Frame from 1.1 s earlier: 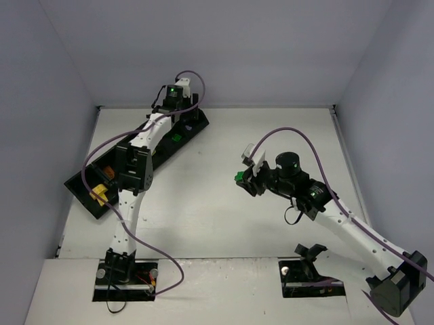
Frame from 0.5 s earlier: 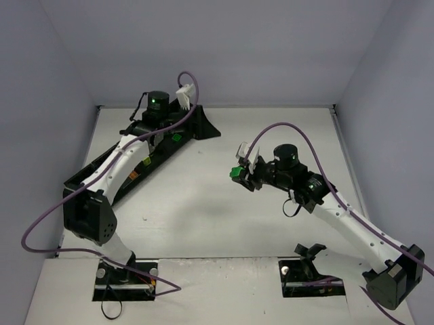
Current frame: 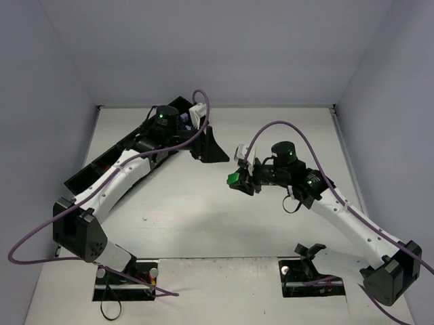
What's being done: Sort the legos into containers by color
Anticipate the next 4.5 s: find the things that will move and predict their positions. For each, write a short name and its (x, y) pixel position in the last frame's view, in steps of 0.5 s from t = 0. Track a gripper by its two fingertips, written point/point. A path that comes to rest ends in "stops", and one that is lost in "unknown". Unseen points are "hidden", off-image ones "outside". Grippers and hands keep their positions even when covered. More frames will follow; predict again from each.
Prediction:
green lego brick: (234, 179) (235, 177) (235, 177) (236, 177) (216, 163) (176, 137) (165, 137) (169, 144) stops
robot's left gripper: (222, 154)/(229, 158) (229, 166)/(238, 167) (237, 175)/(247, 176) (243, 176)/(248, 175) (235, 171)/(241, 170) (171, 128)/(179, 127) (158, 126)/(171, 125) (149, 124)/(165, 121) (110, 143)/(133, 139) (96, 177)/(120, 171)
robot's right gripper: (230, 185)/(231, 178) (232, 182)/(234, 175) (233, 181)/(235, 174) (235, 180)/(237, 174) (235, 188)/(246, 165) (242, 183)/(260, 165) (245, 181)/(265, 165) (254, 163)/(279, 156) (269, 143)/(297, 142) (287, 144)/(316, 145)

